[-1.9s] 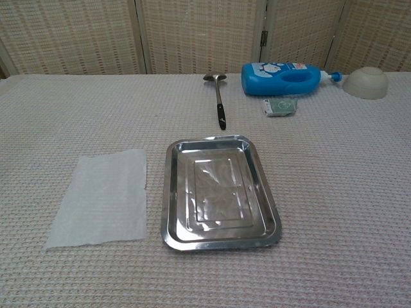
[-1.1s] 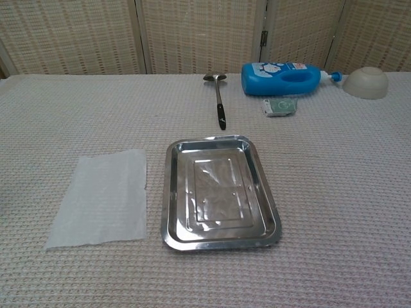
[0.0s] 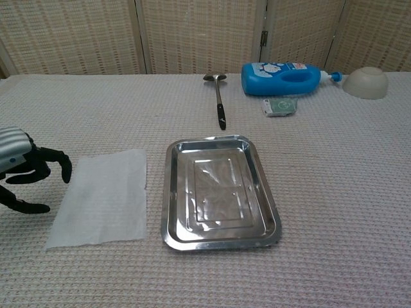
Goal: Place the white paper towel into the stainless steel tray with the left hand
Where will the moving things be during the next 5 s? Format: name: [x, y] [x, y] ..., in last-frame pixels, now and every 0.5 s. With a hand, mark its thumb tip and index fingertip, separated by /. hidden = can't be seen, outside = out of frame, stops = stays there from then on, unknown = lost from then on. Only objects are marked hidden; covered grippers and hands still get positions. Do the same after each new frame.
white paper towel: [106, 198] [106, 198] [106, 198] [115, 196] [117, 190] [111, 185] [106, 152] [135, 145] [194, 182] [208, 190] [213, 193]
left robot hand: [49, 209]/[67, 182] [51, 209]/[69, 183] [53, 212]/[71, 187] [73, 215]/[91, 189] [74, 203]/[94, 188] [68, 195]/[89, 185] [69, 157]/[86, 153] [99, 147]/[115, 143] [151, 183]/[168, 175] [169, 190]/[188, 175] [176, 197]/[199, 169]

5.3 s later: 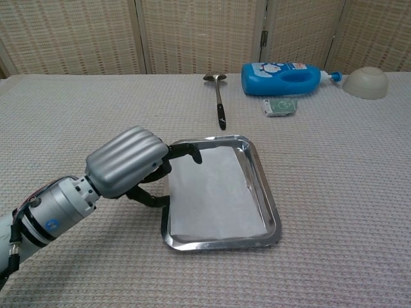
left robot hand: [175, 200]/[200, 163] [173, 192]/[200, 150] [176, 194]/[211, 150] [171, 199]/[218, 152] [164, 204]/[216, 152] [152, 204]/[204, 155] [143, 200]/[188, 184] [134, 213]/[176, 200] [136, 217]/[175, 206] [143, 215]/[180, 205] [146, 214]/[184, 204]

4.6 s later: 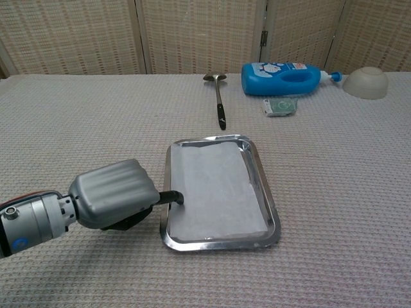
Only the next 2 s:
left robot hand: [144, 214]/[181, 204] [146, 214]/[185, 204] [144, 205]/[188, 186] [94, 171]/[137, 134] [28, 144]/[57, 96]

